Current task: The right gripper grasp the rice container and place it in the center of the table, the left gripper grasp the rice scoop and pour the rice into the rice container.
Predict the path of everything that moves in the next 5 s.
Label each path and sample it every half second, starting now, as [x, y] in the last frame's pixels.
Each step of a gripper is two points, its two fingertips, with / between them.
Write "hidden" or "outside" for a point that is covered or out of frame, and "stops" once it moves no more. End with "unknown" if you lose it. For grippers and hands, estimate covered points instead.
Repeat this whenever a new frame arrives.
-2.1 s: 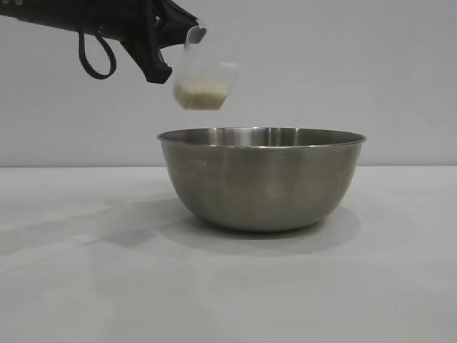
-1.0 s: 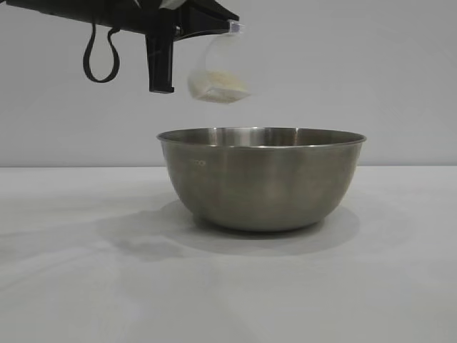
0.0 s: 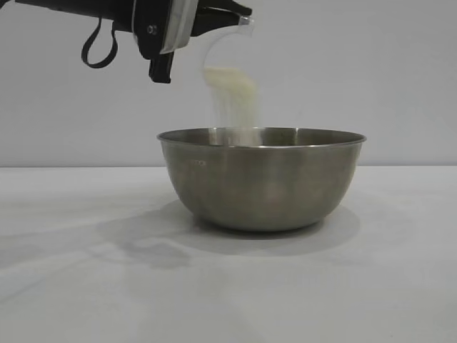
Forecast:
clear plastic measuring cup: [233, 61] [235, 55] [238, 46] [240, 43] [227, 34] [194, 26] [159, 42] [131, 74] [109, 117] [93, 138] [95, 171]
black robot gripper: [247, 21]/[251, 11] [254, 16]/[257, 6] [258, 8]/[261, 1] [260, 5]/[262, 0] [240, 2]/[239, 0] [196, 12]/[188, 6] [159, 32]/[148, 24] [136, 55]/[123, 50] [115, 93]/[103, 89] [98, 110]/[85, 107] [97, 141]/[85, 139]

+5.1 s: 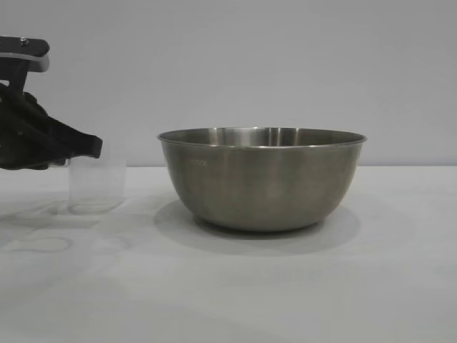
clear plastic measuring cup: [96, 177] [101, 177] [104, 177] [104, 177] [109, 178] stops
black robot gripper: [98, 147]/[86, 145] [99, 155]/[86, 152] [99, 161]/[87, 157] [100, 160]/[88, 156] [102, 163]/[80, 147] [88, 170]/[63, 147] [58, 119]/[33, 98] [36, 31]/[7, 16] outside outside outside

